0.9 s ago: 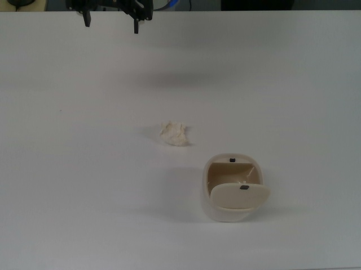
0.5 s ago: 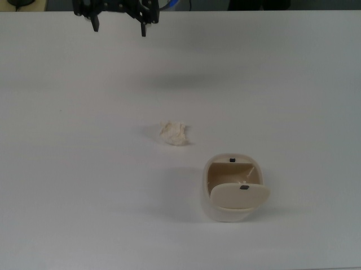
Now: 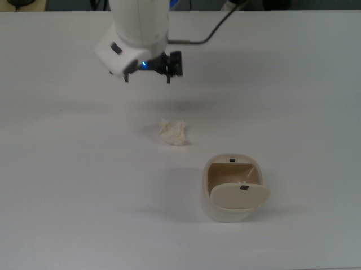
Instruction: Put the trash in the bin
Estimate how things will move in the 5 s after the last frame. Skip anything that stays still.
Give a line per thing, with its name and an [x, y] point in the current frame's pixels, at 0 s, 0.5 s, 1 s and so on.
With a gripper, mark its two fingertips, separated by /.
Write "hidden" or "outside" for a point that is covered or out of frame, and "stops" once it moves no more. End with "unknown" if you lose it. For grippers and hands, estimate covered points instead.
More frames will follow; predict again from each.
crumpled white paper: [174, 133] [174, 133] [174, 133] [179, 134] [204, 140] [230, 157] [226, 178] [227, 180] stops
gripper: [131, 80]/[168, 82] [151, 115]/[185, 117] [160, 131]/[177, 132] [161, 135]/[161, 135] [177, 132]/[178, 132] [217, 153]/[218, 153] [224, 173]/[244, 170] [188, 143]/[227, 141] [159, 74]/[199, 76] [120, 30]/[163, 37] [99, 28]/[142, 38]

